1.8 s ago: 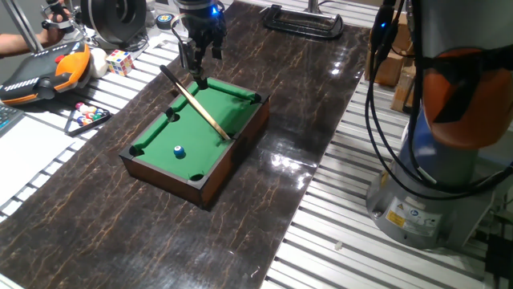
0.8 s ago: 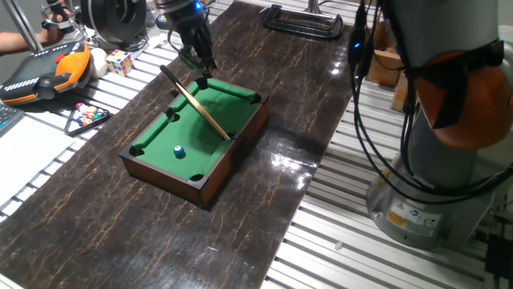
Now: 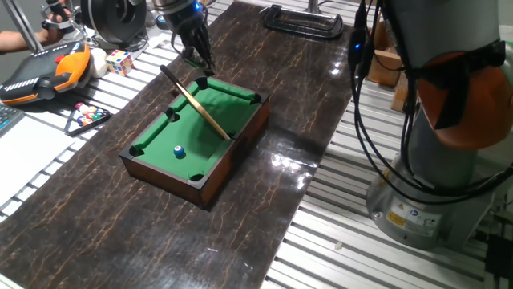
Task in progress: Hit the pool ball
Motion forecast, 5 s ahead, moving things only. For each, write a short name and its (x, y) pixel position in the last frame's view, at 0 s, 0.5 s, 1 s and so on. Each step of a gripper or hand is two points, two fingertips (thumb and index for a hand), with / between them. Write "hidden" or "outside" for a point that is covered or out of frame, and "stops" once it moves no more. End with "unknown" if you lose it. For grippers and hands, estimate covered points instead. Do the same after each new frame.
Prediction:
human hand: (59, 17)/(67, 10) (51, 12)/(63, 6) (44, 6)/(59, 2) (35, 2)/(50, 1) outside outside outside outside outside outside outside
gripper: (211, 72)/(211, 72) (211, 72)/(211, 72) (211, 73)/(211, 73) (211, 73)/(211, 73) (211, 73)/(211, 73) (199, 75)/(199, 75) (188, 68)/(188, 68) (179, 71)/(179, 71) (174, 79)/(181, 74) (170, 87)/(185, 77) (171, 89)/(186, 79)

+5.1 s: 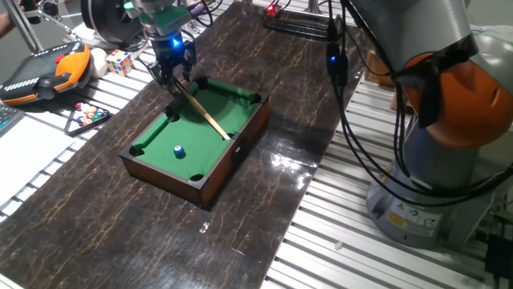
wooden cue stick: (195, 103) (195, 103) (195, 103) (198, 104) (196, 95) (193, 90) (188, 87) (183, 88) (178, 89) (179, 92) (178, 94)
gripper: (172, 90)/(187, 80) (174, 93)/(187, 84) (177, 93)/(187, 86) (180, 92)/(185, 89) (178, 84)/(183, 81) (176, 74)/(182, 72) (175, 69)/(181, 67) stops

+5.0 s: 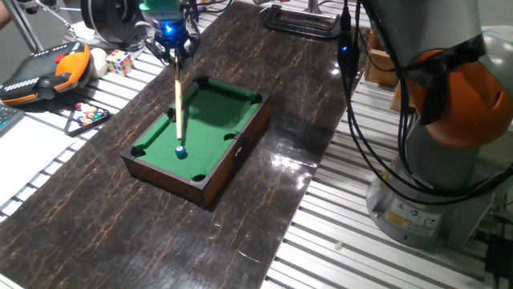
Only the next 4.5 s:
wooden cue stick: (178, 94) (180, 102) (182, 107) (187, 119) (190, 127) stops
blue pool ball: (180, 151) (182, 158) stops
gripper: (174, 67)/(181, 67) (175, 75)/(182, 75) (175, 81)/(182, 80) (177, 92)/(183, 91) (180, 103)/(186, 101) (180, 106)/(188, 104) (177, 97)/(186, 94) (185, 85)/(185, 85) (193, 88)/(193, 88) (194, 87)/(194, 87)

